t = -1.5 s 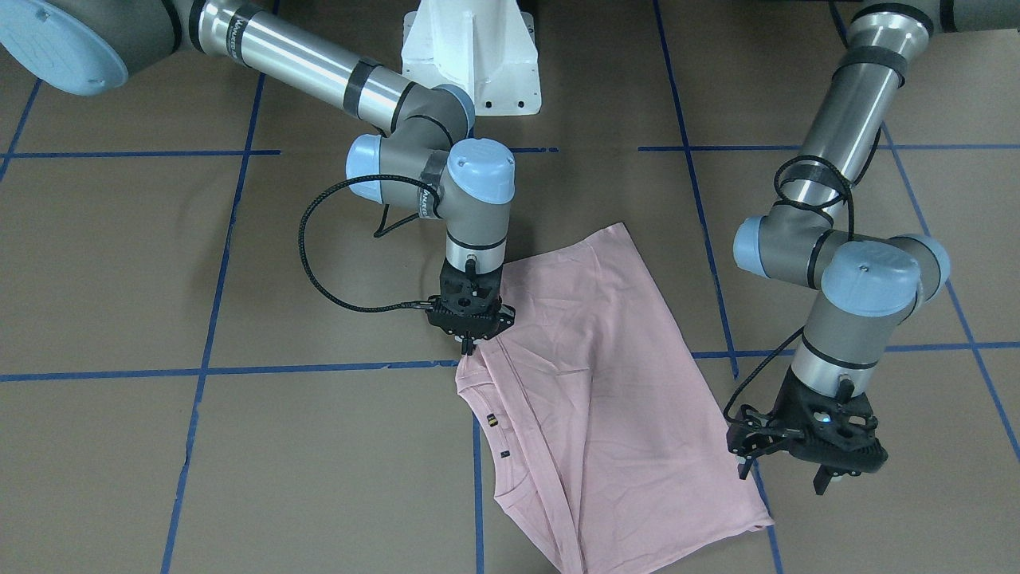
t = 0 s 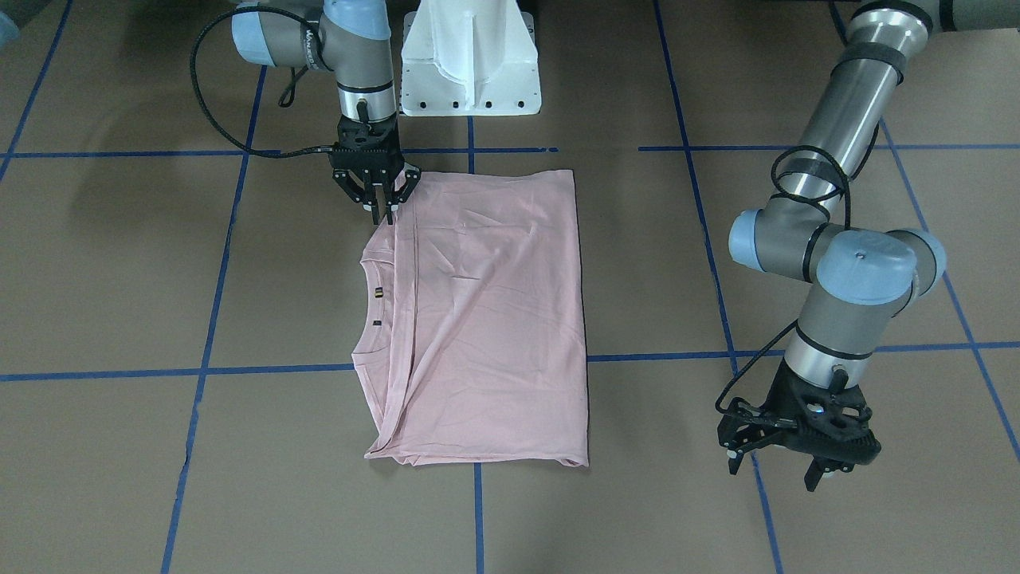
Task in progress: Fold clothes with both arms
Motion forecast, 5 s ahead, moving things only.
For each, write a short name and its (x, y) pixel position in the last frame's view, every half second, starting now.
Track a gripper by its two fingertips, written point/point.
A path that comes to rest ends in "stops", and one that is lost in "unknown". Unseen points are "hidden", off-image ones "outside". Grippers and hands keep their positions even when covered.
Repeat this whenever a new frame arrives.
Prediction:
robot's left gripper: (803, 488)/(732, 472) (730, 421)/(668, 405) (654, 274)/(604, 258) (616, 201)/(571, 192) (591, 191)/(555, 189) (577, 183)/(547, 181) (577, 180)/(547, 179) (575, 178)/(547, 177) stops
robot's right gripper: (391, 225)/(380, 226) (403, 187)/(352, 193) stops

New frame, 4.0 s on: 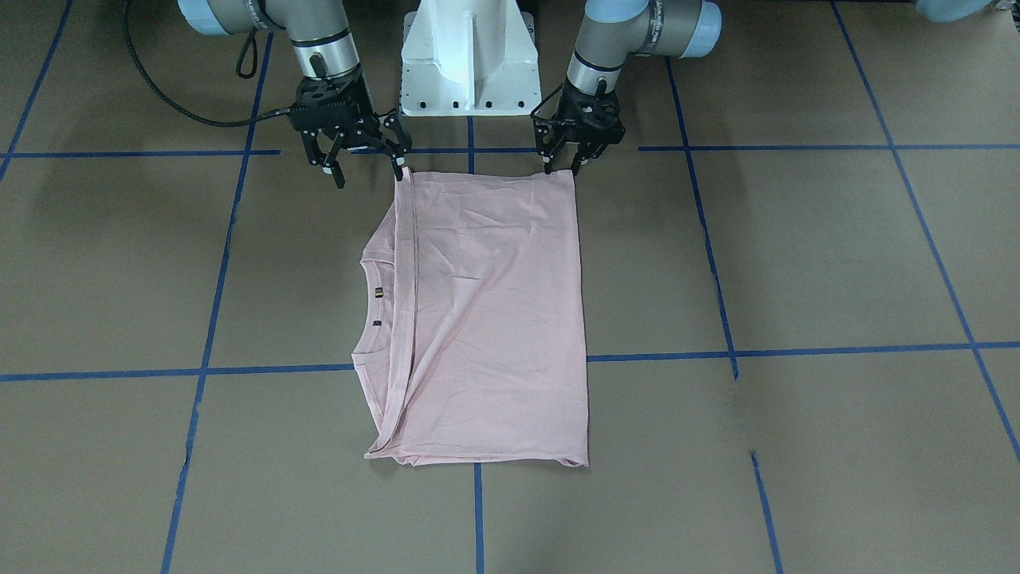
robot's right gripper: (400, 183)/(346, 190) (400, 182)/(346, 189) (400, 182)/(346, 190) (400, 183)/(346, 190) (401, 183)/(347, 190) (410, 179)/(356, 184) (424, 184)/(379, 176) (432, 187)/(395, 177) (434, 184)/(402, 175) stops

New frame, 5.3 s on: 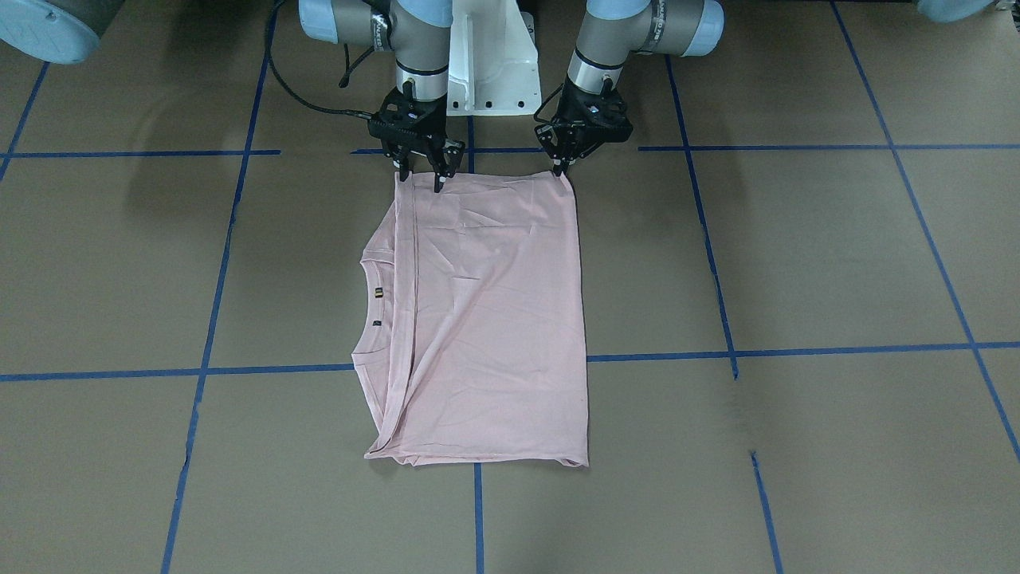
pink shirt: (478, 320) (478, 320) (478, 320) (478, 320) (478, 319) (478, 316) (478, 314) (481, 253) (482, 222) (479, 252) (476, 282)
robot's left gripper: (557, 176)/(556, 176) (557, 176)/(557, 176) (557, 176)/(557, 176) (557, 175)/(556, 175) (554, 174)/(553, 174) (554, 174)/(553, 174) (553, 156)/(552, 156) (560, 77)/(559, 77) (563, 65)/(562, 65) (575, 146)/(574, 146) (618, 306)/(597, 305)
robot's right gripper: (438, 193)/(406, 183) (437, 194)/(407, 185) (434, 195)/(411, 186) (430, 196)/(414, 189) (424, 194)/(422, 193) (423, 193)/(422, 193) (425, 178)/(424, 177) (406, 115)/(404, 115) (398, 97)/(397, 96) (405, 156)/(403, 155) (406, 307)/(403, 306)

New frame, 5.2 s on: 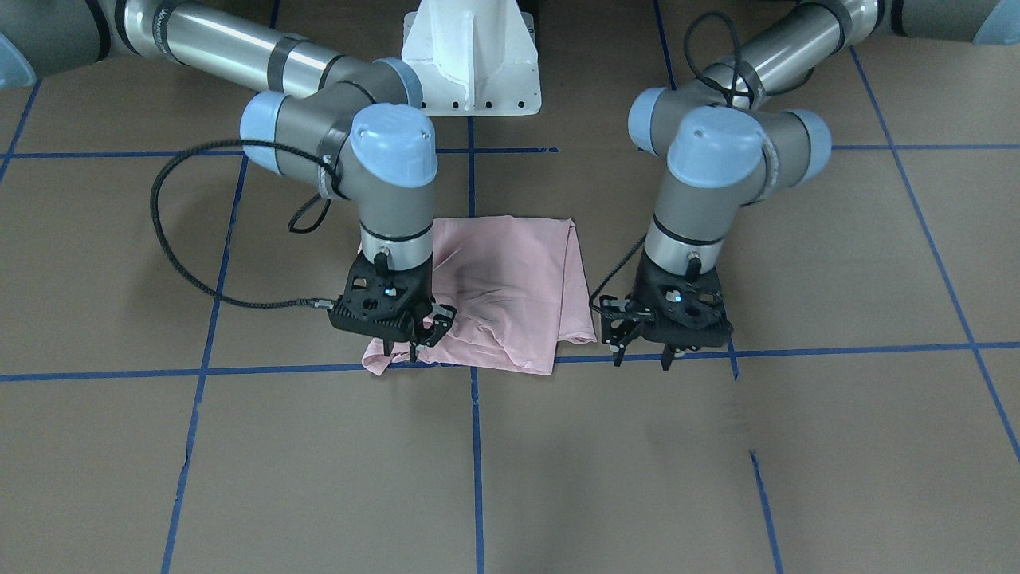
robot's left gripper: (658, 367)/(619, 363) (694, 376)/(628, 364) (753, 320)/(680, 302) outside/(961, 258) outside outside outside outside stops
robot's right gripper: (415, 360)/(392, 355) (428, 384)/(363, 376) (308, 346)/(230, 348) outside outside outside outside stops

